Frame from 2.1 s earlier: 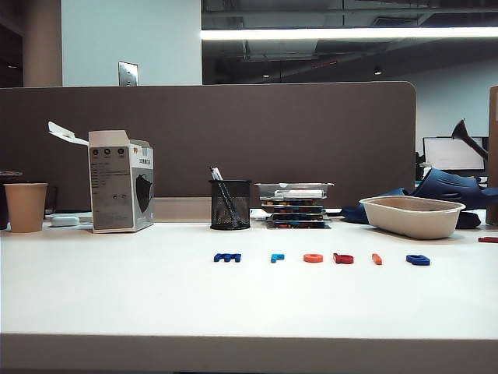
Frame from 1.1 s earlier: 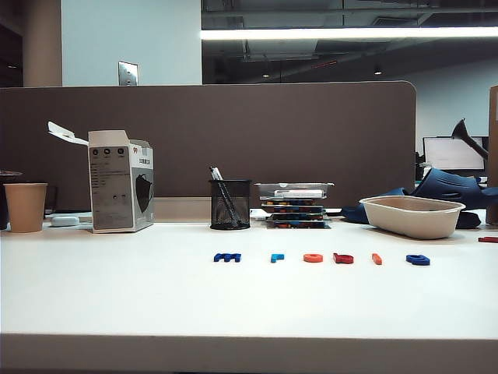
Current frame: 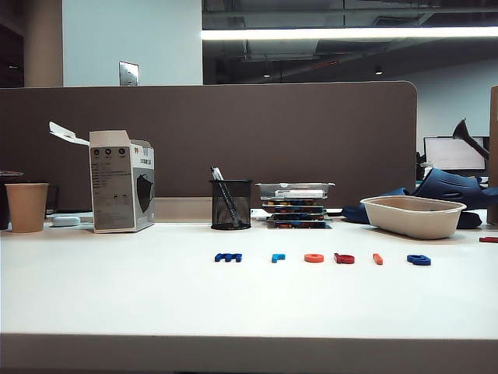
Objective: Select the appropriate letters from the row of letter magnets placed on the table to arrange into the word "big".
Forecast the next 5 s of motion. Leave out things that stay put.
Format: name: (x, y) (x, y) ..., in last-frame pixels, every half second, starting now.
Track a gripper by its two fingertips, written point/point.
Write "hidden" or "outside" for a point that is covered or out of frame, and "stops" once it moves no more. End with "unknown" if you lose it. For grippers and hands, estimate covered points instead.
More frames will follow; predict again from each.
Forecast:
robot's right gripper: outside outside outside outside outside (437, 36)/(438, 36) (359, 131)/(381, 136) (347, 196)/(369, 199) (335, 217)/(357, 220) (333, 245)/(355, 248) (333, 252)/(355, 254)

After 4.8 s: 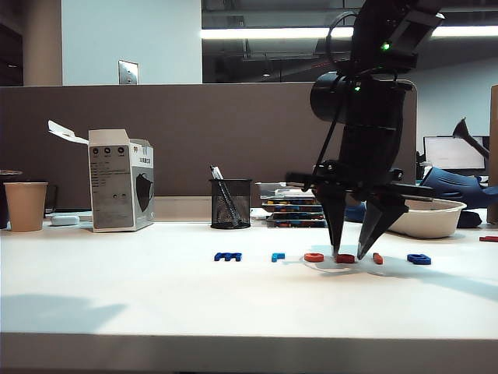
red letter b magnet: (344, 258) (345, 258) (344, 258) (340, 258) (338, 258) (338, 258) (344, 260) (338, 264) (301, 267) (275, 277) (266, 285)
robot's right gripper: (335, 253)/(357, 256) (332, 253)/(354, 256) (330, 256)/(352, 258) (327, 257)/(349, 259) (331, 258)/(347, 259) (331, 258)/(345, 259) (335, 260)/(350, 261) (344, 260)/(360, 260) (293, 264)/(310, 265) (267, 269)/(286, 270) (256, 283)/(276, 284)

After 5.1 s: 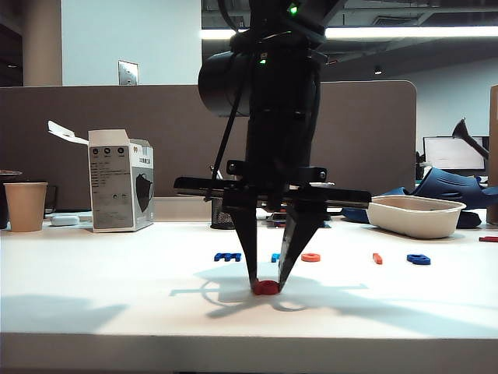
orange letter i magnet: (377, 259) (377, 259) (377, 259) (377, 259) (377, 259) (377, 259) (377, 259) (377, 259) (377, 259) (384, 261) (364, 263)
robot's right gripper: (257, 283)/(276, 284) (256, 283)/(276, 284) (250, 283)/(282, 285) (243, 280)/(286, 285) (296, 213)/(332, 217) (351, 221)/(385, 223) (352, 252)/(384, 254) (367, 257)/(386, 258) (374, 257)/(379, 257) stops

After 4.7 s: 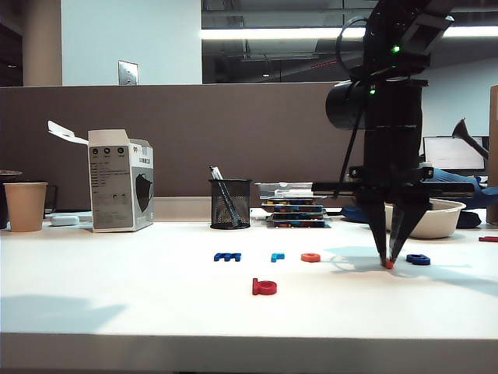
orange letter i magnet: (387, 263) (342, 263) (312, 272) (308, 288) (303, 288) stops
robot's right gripper: (384, 262)/(388, 262) (352, 260)/(357, 260) (309, 263)/(314, 263) (306, 286)/(311, 285) (293, 287)/(327, 284) (288, 264)/(322, 263) (381, 223)/(412, 222) (396, 239)/(433, 239) (397, 258)/(434, 258) (408, 260)/(427, 260) (409, 260)/(426, 260)

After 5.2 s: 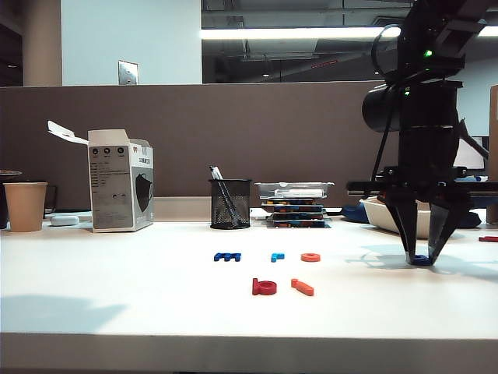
blue letter g magnet: (421, 260) (408, 248) (363, 255) (360, 278) (358, 287) (367, 288) stops
robot's right gripper: (411, 260)/(428, 261) (398, 248)/(415, 248) (355, 255)/(373, 255) (346, 283)/(366, 282) (347, 290)/(367, 289) (339, 293)/(387, 290) (334, 285)/(379, 283) (323, 224)/(365, 225) (337, 103)/(337, 103) (423, 35)/(423, 35) outside

